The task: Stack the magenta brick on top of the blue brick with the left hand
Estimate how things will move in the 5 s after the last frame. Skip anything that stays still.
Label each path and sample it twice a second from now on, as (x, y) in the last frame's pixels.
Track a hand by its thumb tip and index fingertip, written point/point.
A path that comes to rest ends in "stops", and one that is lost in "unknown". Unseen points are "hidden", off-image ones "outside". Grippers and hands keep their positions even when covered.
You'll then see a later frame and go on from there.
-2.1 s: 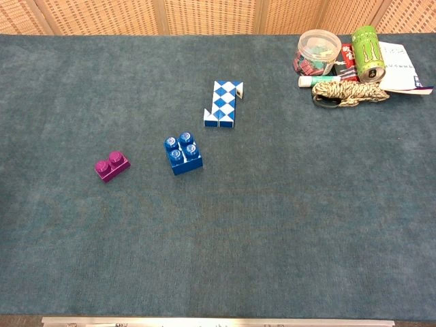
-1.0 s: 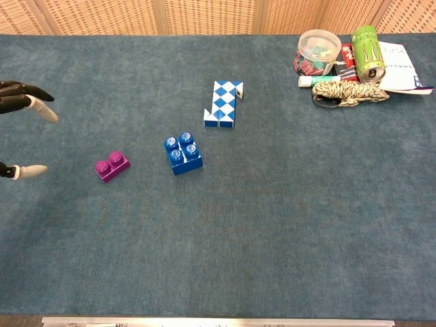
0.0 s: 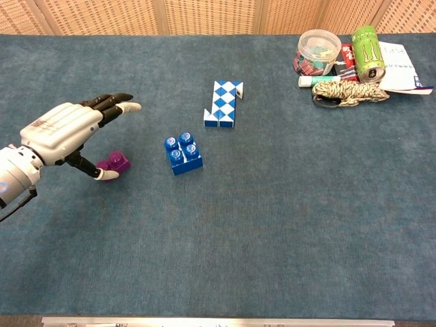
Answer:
magenta brick: (112, 167) (112, 167) (112, 167) (112, 167) (108, 163) (106, 159) stops
left robot hand: (118, 175)/(140, 108) (122, 178)/(144, 116) (121, 180)/(142, 119) (113, 178)/(133, 120) (102, 174)/(120, 116) (96, 166)/(114, 107) (93, 167)/(109, 127) (94, 164)/(105, 136) (96, 163)/(102, 143) (97, 162)/(100, 146) (96, 162)/(98, 148)

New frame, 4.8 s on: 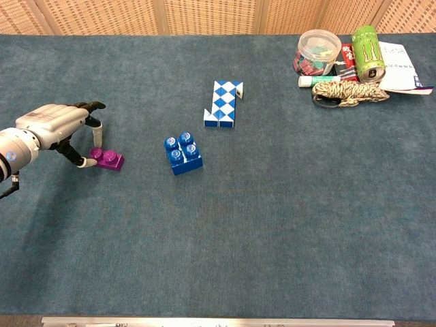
magenta brick: (106, 159) (106, 159) (108, 159) (109, 159) (110, 160) (110, 160) (106, 149) (111, 141) (123, 139) (142, 138) (165, 135)
left robot hand: (97, 162)/(98, 147) (96, 161)/(97, 149) (98, 161)/(101, 148) (100, 160)/(101, 148) (101, 161)/(102, 149) (102, 161)/(102, 149) (97, 151)/(99, 138) (102, 143)/(102, 130) (114, 140)/(114, 127) (132, 138)/(134, 125) (153, 136)/(158, 121)

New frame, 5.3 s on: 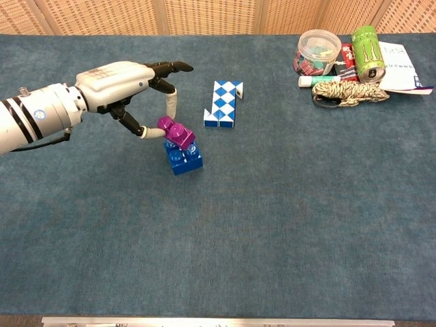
magenta brick: (176, 134) (171, 136) (170, 143) (168, 146) (170, 149) (171, 150) (173, 152) (175, 155) (174, 150) stops
left robot hand: (165, 133)/(170, 119) (160, 134)/(168, 121) (159, 141)/(167, 128) (158, 143)/(167, 132) (160, 146)/(170, 135) (161, 148)/(171, 137) (164, 150)/(173, 139) (167, 153)/(176, 142) (159, 142)/(194, 120) (118, 123)/(152, 92) (32, 113)/(49, 84)

